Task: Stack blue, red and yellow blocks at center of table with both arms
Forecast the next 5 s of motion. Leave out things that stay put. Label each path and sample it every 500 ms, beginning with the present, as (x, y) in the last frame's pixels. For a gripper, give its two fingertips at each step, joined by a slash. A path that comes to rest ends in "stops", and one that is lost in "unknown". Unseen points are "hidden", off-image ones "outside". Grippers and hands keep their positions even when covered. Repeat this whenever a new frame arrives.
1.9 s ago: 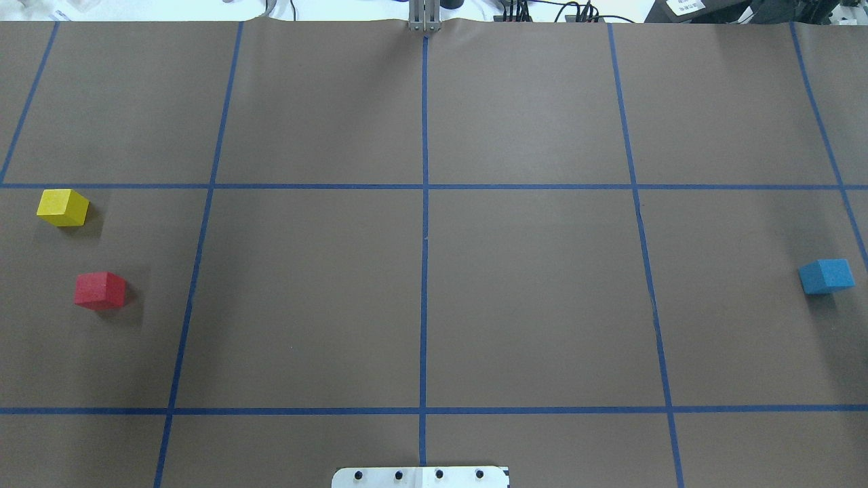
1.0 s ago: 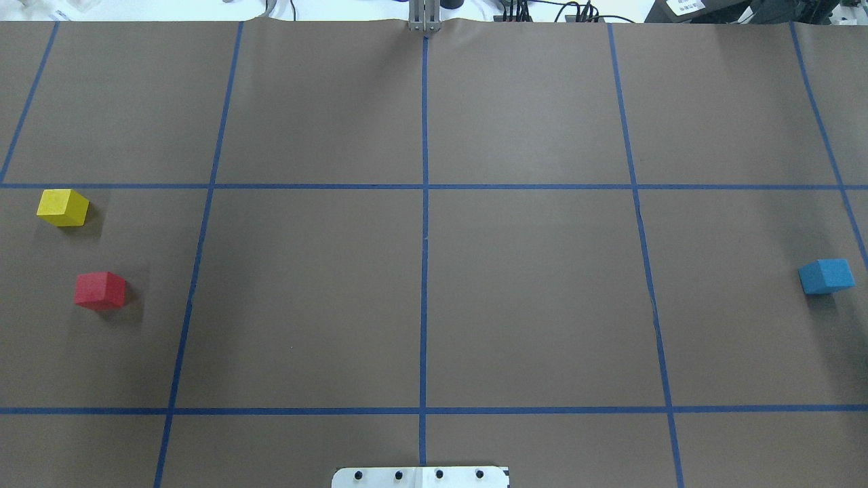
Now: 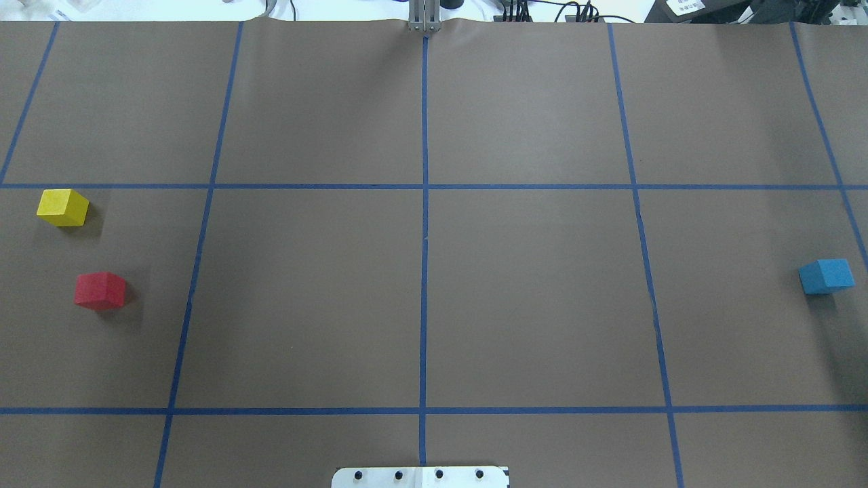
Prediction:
blue block: (826, 277) (826, 277) (826, 277) (818, 271) (780, 244) (743, 217) (637, 210) (531, 204) (468, 208) (449, 223) (430, 237)
robot's right gripper: outside (846, 256)/outside (809, 275)/(857, 268) (796, 278)/(840, 270) (782, 266)/(808, 259) (717, 220)/(742, 214) (614, 184)/(640, 180) (507, 187)/(535, 187) (431, 210)/(459, 212) (413, 232)/(442, 233) (396, 237)/(439, 240)

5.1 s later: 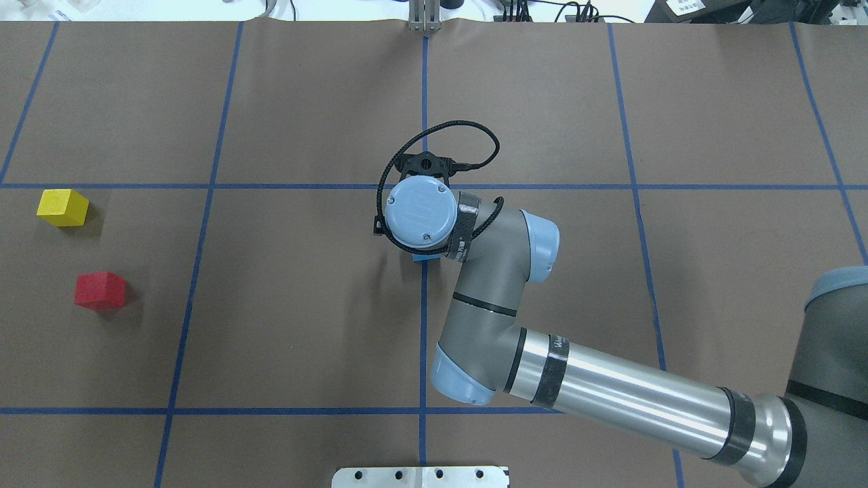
red block: (100, 290) (100, 290) (100, 290) (100, 290) (100, 290) (100, 290) (109, 282) (126, 268) (237, 219) (332, 199) (381, 207)
robot's left gripper: outside outside outside (18, 196)/(69, 194) (68, 250)/(118, 252) (75, 281)/(123, 286) (87, 287)/(116, 291) (115, 263)/(147, 266) (223, 206)/(256, 208) (342, 199)/(374, 199) (403, 211)/(434, 210)
robot's right gripper: (392, 233)/(441, 237) (429, 167)/(480, 171) (568, 100)/(620, 97) (739, 85)/(785, 71) (824, 114)/(866, 95) (829, 116)/outside (828, 113)/outside (841, 131)/outside outside outside outside

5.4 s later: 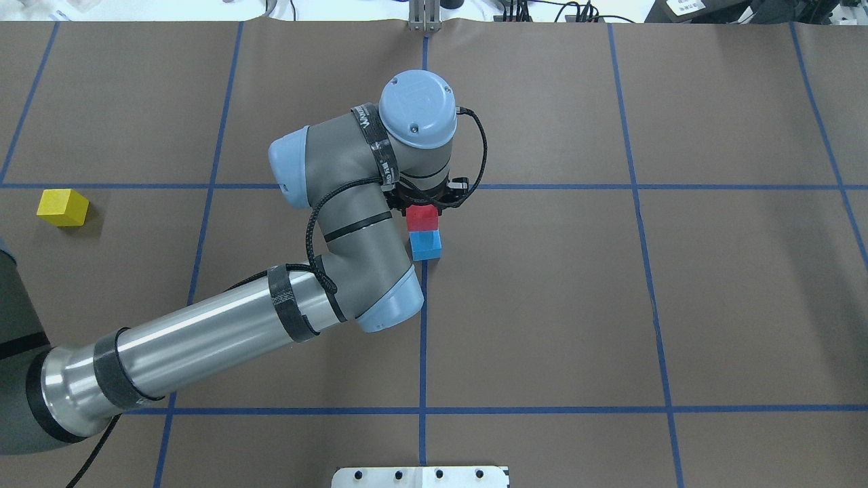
red block: (422, 213) (423, 222) (425, 230) stops
robot's left gripper: (408, 212)/(438, 211) (408, 218)/(439, 218) (412, 230)/(443, 230) (411, 232)/(442, 232) (407, 233)/(437, 233) (411, 233)/(441, 233) (410, 233)/(441, 233) (404, 232)/(449, 230) (389, 227)/(444, 226) (246, 195)/(303, 205) (73, 152)/(129, 173)

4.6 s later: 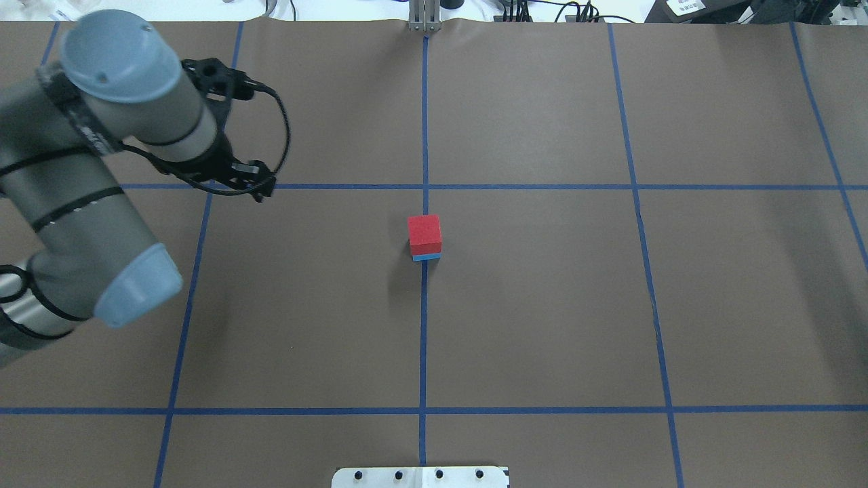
yellow block: (62, 207) (62, 207) (62, 207) (62, 207) (62, 207) (62, 207) (68, 207) (90, 193) (132, 154) (228, 150) (348, 170)
robot's left gripper: (214, 186)/(272, 198) (54, 151)/(109, 174) (21, 182)/(70, 201) (23, 195)/(72, 205) (24, 197)/(74, 204) (31, 201)/(80, 208) (55, 215)/(100, 221) (78, 206)/(106, 211) (126, 167)/(153, 171) (225, 159)/(256, 159) (358, 177)/(390, 173)

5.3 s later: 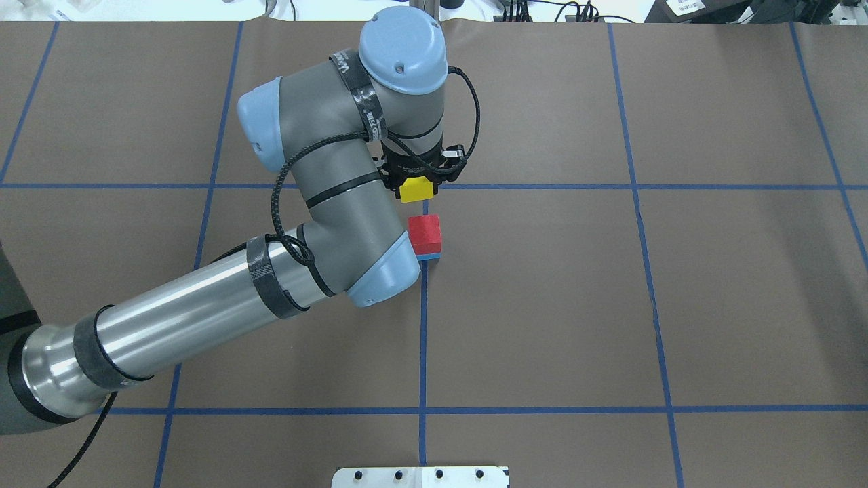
yellow block: (415, 182) (420, 200) (423, 214) (424, 223) stops
robot's left gripper: (400, 193)/(432, 189) (410, 218)/(441, 215) (407, 227)/(438, 224) (410, 238)/(442, 236) (411, 240)/(443, 238) (410, 241)/(441, 239) (408, 239)/(447, 237) (404, 236)/(454, 233) (355, 197)/(417, 200) (142, 142)/(206, 160) outside

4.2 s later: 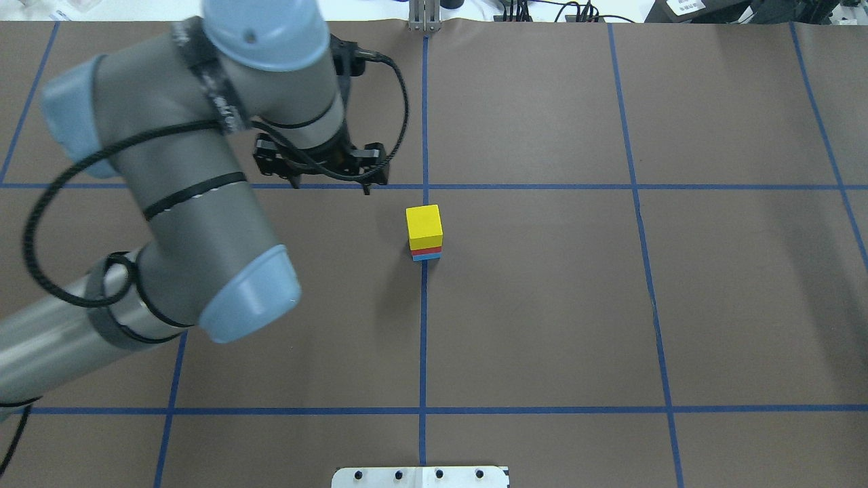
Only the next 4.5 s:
robot's left gripper: (298, 181)/(363, 188) (53, 116)/(117, 141) outside outside outside outside outside outside stops

